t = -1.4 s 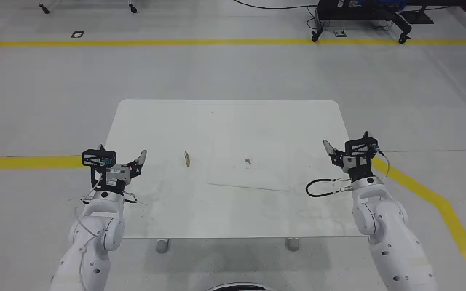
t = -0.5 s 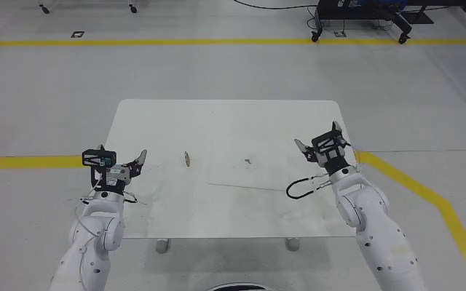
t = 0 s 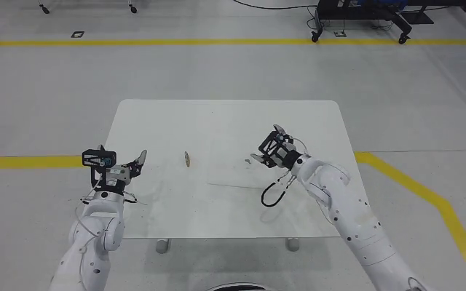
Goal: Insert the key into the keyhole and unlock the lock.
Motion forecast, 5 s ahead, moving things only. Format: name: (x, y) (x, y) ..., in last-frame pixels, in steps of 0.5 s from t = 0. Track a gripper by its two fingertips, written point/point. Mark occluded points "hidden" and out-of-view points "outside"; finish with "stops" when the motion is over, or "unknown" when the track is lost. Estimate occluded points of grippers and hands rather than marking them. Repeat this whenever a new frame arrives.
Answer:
small silver key: (248, 162) hidden hidden hidden hidden (246, 145) (246, 145) (245, 145) (229, 139) (226, 141) (226, 144)
robot's left gripper: (102, 147)/(149, 152) (102, 147)/(149, 152) (102, 147)/(149, 152) (102, 147)/(149, 152) (102, 147)/(149, 152) (97, 143)/(145, 146) (180, 136)/(189, 138) (190, 142)/(192, 141) (212, 149)/(208, 147) (219, 143)/(218, 142) (224, 144)/(224, 143)
robot's right gripper: (250, 157)/(277, 126) (242, 179)/(254, 146) (244, 168)/(248, 155) (248, 156)/(248, 156) (243, 146)/(243, 146) (245, 143)/(245, 143) (245, 143)/(245, 143) (244, 143)/(244, 143) (228, 136)/(228, 136) (226, 138)/(226, 138) (226, 141)/(226, 141)

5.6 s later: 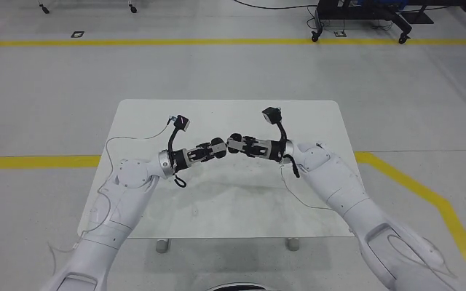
robot's left gripper: (226, 145)/(226, 144) (224, 143)/(224, 143) (224, 142)/(225, 142) (224, 142)/(225, 142) (225, 142)/(226, 142) (225, 141)/(225, 141) (224, 141)/(224, 141) (224, 141)/(224, 141) (223, 141)/(223, 141) (218, 149)/(218, 149) (224, 156)/(224, 156)

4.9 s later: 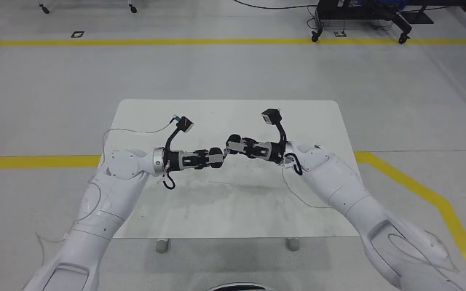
small silver key: (226, 152) (226, 153) (226, 153) (226, 152) (228, 150) (229, 147) (229, 146) (229, 145) (235, 139) stops
robot's left gripper: (224, 156)/(224, 156) (225, 156)/(225, 156) (224, 153)/(224, 153) (219, 141)/(219, 141) (217, 142)/(216, 142) (226, 147)/(226, 148) (230, 147)/(230, 147) (226, 142)/(226, 142) (211, 134)/(213, 133) (169, 158)/(192, 165) (176, 163)/(199, 169)
robot's right gripper: (228, 145)/(226, 143) (227, 148)/(225, 146) (227, 147)/(227, 147) (228, 148)/(228, 148) (234, 141)/(234, 141) (231, 142)/(231, 142) (231, 142)/(231, 142) (230, 145)/(230, 145) (239, 139)/(239, 139) stops

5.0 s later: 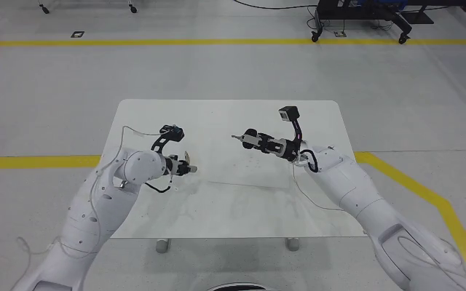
small silver key: (238, 137) (238, 137) (238, 137) (238, 137) (239, 135) (241, 127) (236, 119) (222, 126) (221, 129) (238, 121) (269, 118)
brass padlock: (187, 159) (187, 159) (189, 156) (193, 144) (200, 129) (209, 132) (215, 143) (214, 146) (210, 146) (207, 143) (224, 146)
robot's left gripper: (176, 163)/(199, 169) (181, 159)/(196, 161) (187, 156)/(192, 157) (193, 145)/(194, 145) (197, 122)/(197, 122) (206, 129)/(206, 129) (214, 143)/(214, 143) (212, 142)/(212, 142) (213, 140)/(213, 139) (211, 136)/(211, 136) (228, 141)/(228, 141)
robot's right gripper: (242, 137)/(242, 137) (242, 137)/(242, 137) (242, 137)/(242, 137) (242, 137)/(242, 137) (242, 137)/(242, 137) (242, 134)/(242, 134) (237, 119)/(237, 119) (224, 127)/(224, 127) (218, 135)/(218, 135) (242, 121)/(242, 121) (273, 119)/(273, 119)

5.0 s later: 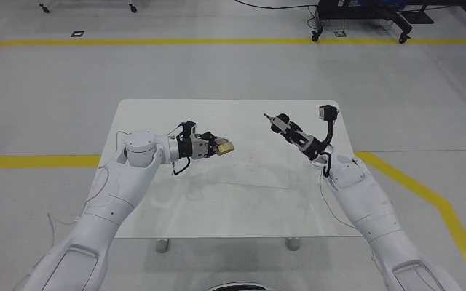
small silver key: (269, 118) (267, 119) (261, 149) (263, 154) (263, 154) (252, 153) (240, 152) (240, 153) (240, 154) hidden hidden
brass padlock: (224, 146) (224, 146) (224, 146) (224, 146) (224, 146) (228, 149) (231, 151) (234, 151) stops
robot's left gripper: (228, 141)/(228, 141) (228, 141)/(228, 141) (228, 141)/(228, 141) (228, 141)/(228, 141) (228, 141)/(228, 141) (230, 145)/(230, 145) (235, 149)/(235, 148) (239, 148)/(239, 148) (241, 149)/(241, 149) stops
robot's right gripper: (273, 119)/(273, 119) (271, 120)/(271, 120) (264, 150)/(264, 149) (265, 155)/(266, 154) (265, 154)/(265, 154) (251, 151)/(251, 151) (246, 154)/(246, 154) stops

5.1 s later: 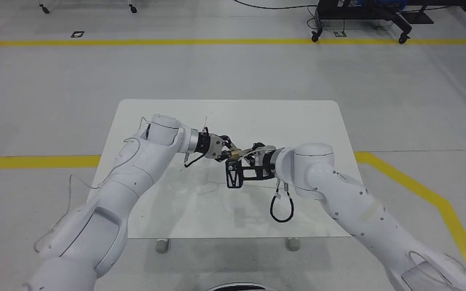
small silver key: hidden hidden hidden hidden hidden hidden hidden (243, 148) (238, 133) (235, 133) (234, 137)
brass padlock: (235, 154) (235, 150) (240, 149) (239, 151) (238, 152) (237, 154) (237, 151) (240, 144) (232, 129) stops
robot's left gripper: (242, 152)/(242, 151) (238, 148)/(239, 147) (241, 148)/(241, 147) (242, 149)/(242, 149) (242, 152)/(242, 151) (242, 153)/(242, 152) (240, 150)/(240, 150) (242, 142)/(242, 141) (232, 123)/(232, 123) stops
robot's right gripper: (245, 156)/(245, 156) (244, 156)/(244, 156) (253, 154)/(253, 154) (251, 155)/(251, 154) (250, 155)/(250, 155) (246, 157)/(246, 157) (244, 165)/(244, 143) (247, 174)/(249, 128) (236, 170)/(246, 124) (237, 150)/(242, 131) (236, 148)/(238, 134)

